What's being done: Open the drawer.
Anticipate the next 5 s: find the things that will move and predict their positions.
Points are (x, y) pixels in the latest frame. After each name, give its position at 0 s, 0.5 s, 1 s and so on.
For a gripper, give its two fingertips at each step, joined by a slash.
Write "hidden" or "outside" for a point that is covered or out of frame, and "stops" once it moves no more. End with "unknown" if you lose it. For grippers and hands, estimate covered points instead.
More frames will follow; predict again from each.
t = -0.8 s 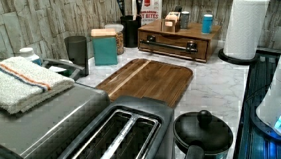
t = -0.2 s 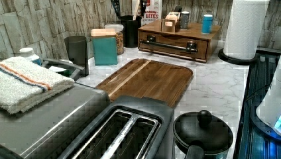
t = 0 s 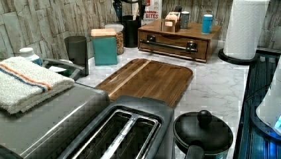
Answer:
robot gripper: (121, 22)/(142, 19) (130, 23)/(146, 19) (138, 26)/(151, 21) (148, 32)/(159, 27) (157, 38)/(166, 32) (157, 46)/(167, 39) (159, 53)/(168, 44) (159, 54)/(169, 46) (156, 56)/(167, 47) (155, 58)/(166, 49) (153, 60)/(163, 51)

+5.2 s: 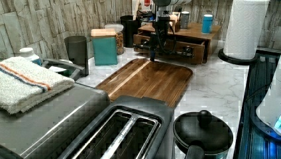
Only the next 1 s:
wooden drawer with black handle: (174, 44) (167, 50) (164, 52)
robot gripper: (152, 61)/(162, 52) (141, 69)/(152, 59) (137, 72)/(149, 62)

